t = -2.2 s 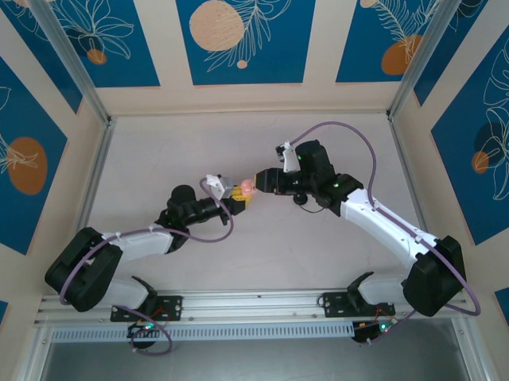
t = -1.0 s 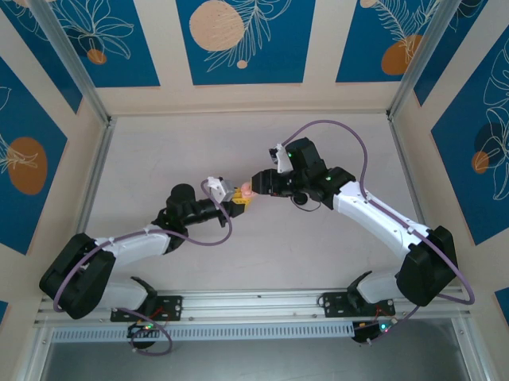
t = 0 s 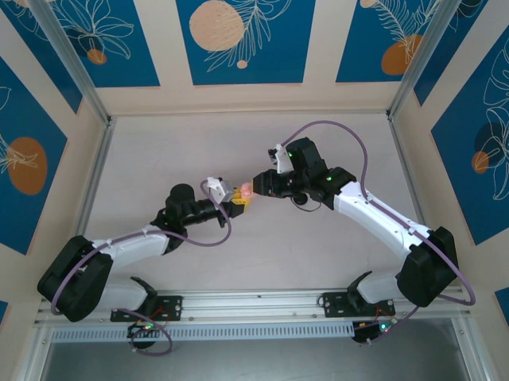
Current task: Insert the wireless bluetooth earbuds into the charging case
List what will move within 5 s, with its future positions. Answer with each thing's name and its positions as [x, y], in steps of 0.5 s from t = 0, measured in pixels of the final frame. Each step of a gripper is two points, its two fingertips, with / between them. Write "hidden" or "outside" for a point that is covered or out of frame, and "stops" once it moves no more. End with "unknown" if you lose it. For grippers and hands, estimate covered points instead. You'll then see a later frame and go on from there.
pink charging case: [248, 190] [247, 190] [247, 190] [247, 190] [247, 190] [247, 190] [236, 184] [216, 171] [186, 170] [152, 174] [148, 174]
pink earbud: [252, 190] [250, 190] [250, 190] [250, 190] [250, 190] [250, 190] [239, 183] [219, 170] hidden hidden hidden
robot's left gripper: [248, 196]/[250, 200] [247, 196]/[249, 200] [246, 196]/[248, 199] [246, 196]/[248, 200] [246, 197]/[248, 201] [246, 196]/[248, 200] [246, 197]/[248, 201] [225, 178]/[228, 181] [167, 172]/[170, 172] [150, 178]/[153, 177] [149, 178]/[152, 176]
robot's right gripper: [252, 187]/[257, 188] [248, 189]/[256, 190] [251, 186]/[258, 187] [253, 187]/[257, 188] [255, 192]/[259, 193] [255, 186]/[262, 187] [251, 190]/[256, 191] [247, 181]/[255, 182] [205, 192]/[216, 192] [185, 214]/[191, 203] [190, 220]/[184, 207]

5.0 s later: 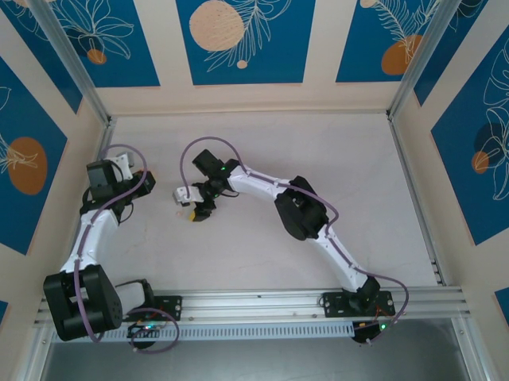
pink charging case: [148, 174] [148, 174] [148, 174] [148, 174] [152, 174] [160, 174] [167, 174] [167, 176] stops
robot's left gripper: [149, 178]/[152, 176] [149, 177]/[152, 175] [149, 177]/[152, 175] [150, 177]/[153, 175] [150, 177]/[153, 175] [161, 176]/[164, 175] [170, 177]/[173, 176] [170, 177]/[173, 176] [171, 182]/[174, 181] stops
robot's right gripper: [190, 220]/[184, 207] [186, 218]/[180, 208] [180, 221]/[175, 212] [183, 219]/[180, 213] [204, 225]/[203, 221] [235, 236]/[236, 233] [247, 236]/[250, 234] [247, 237]/[255, 230] [251, 234]/[252, 224] [248, 236]/[248, 228] [247, 238]/[248, 232]

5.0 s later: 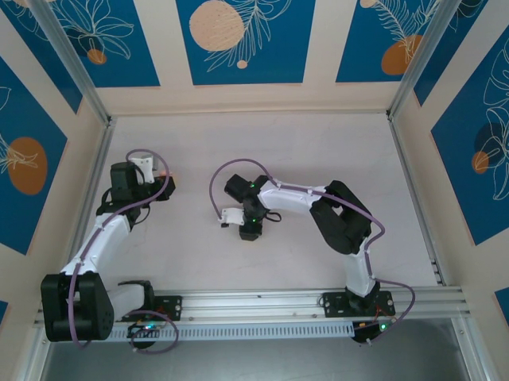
pink charging case: [168, 178] [169, 178] [173, 179] [178, 180] [205, 185] [241, 189] [256, 187] [256, 184] [255, 182] [253, 179] [247, 177]
pink earbud: hidden hidden hidden hidden [208, 184] [243, 189] [258, 188] hidden hidden hidden [250, 176]
robot's left gripper: [170, 181]/[174, 181] [173, 181]/[176, 181] [173, 182]/[176, 182] [176, 182]/[179, 182] [206, 191]/[209, 192] [243, 194]/[245, 196] [258, 193]/[260, 196] [258, 190]/[260, 193] [257, 187]/[259, 190] [254, 184]/[257, 187] [248, 181]/[251, 184]
robot's right gripper: [247, 237]/[248, 232] [248, 237]/[248, 232] [252, 238]/[254, 231] [253, 235]/[255, 232] [253, 216]/[255, 214] [262, 186]/[265, 184] [257, 180]/[259, 178] [256, 183]/[258, 181] [257, 180]/[259, 179] [256, 179]/[258, 178] [251, 181]/[254, 180]

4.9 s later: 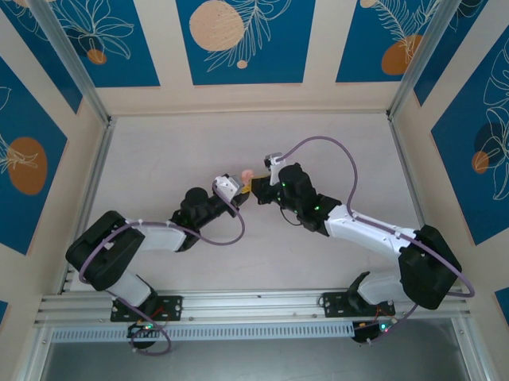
pink charging case: [247, 177] [247, 175] [249, 175] [251, 176] [252, 176] [251, 176] [252, 176] [255, 180] [261, 190] [263, 191] [266, 193]
pink earbud: [250, 176] [250, 175] [251, 175] [253, 176] [254, 176] [254, 176] [254, 176] [258, 180] [264, 191] [265, 191] hidden
robot's left gripper: [248, 182]/[251, 184] [247, 179]/[250, 182] [250, 179]/[253, 182] [252, 181]/[255, 185] [252, 181]/[255, 184] [252, 181]/[255, 184] [253, 181]/[255, 184] [256, 185]/[258, 189] [262, 196]/[263, 200] stops
robot's right gripper: [252, 181]/[254, 180] [242, 185]/[255, 180] [255, 178]/[267, 171] [269, 181]/[274, 181] [262, 183]/[265, 184] [257, 182]/[259, 183] [253, 182]/[254, 183] [259, 181]/[263, 181] [263, 180]/[268, 179] [261, 185]/[263, 183] [280, 180]/[284, 180]

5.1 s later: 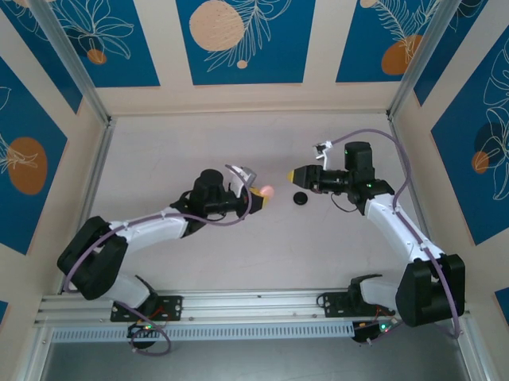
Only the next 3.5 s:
pink charging case: [266, 193] [268, 204] [265, 212] stops
robot's left gripper: [265, 196]/[267, 198] [267, 210]/[270, 210] [269, 214]/[273, 213] [257, 218]/[268, 216] [208, 184]/[230, 184] [145, 196]/[174, 195] [146, 186]/[174, 186] [145, 181]/[173, 181]
robot's right gripper: [287, 177]/[292, 179] [301, 184]/[308, 189] [303, 185]/[310, 191] [308, 186]/[315, 192] [317, 177]/[336, 187] [328, 179]/[351, 184] [320, 177]/[344, 177] [319, 176]/[344, 175]

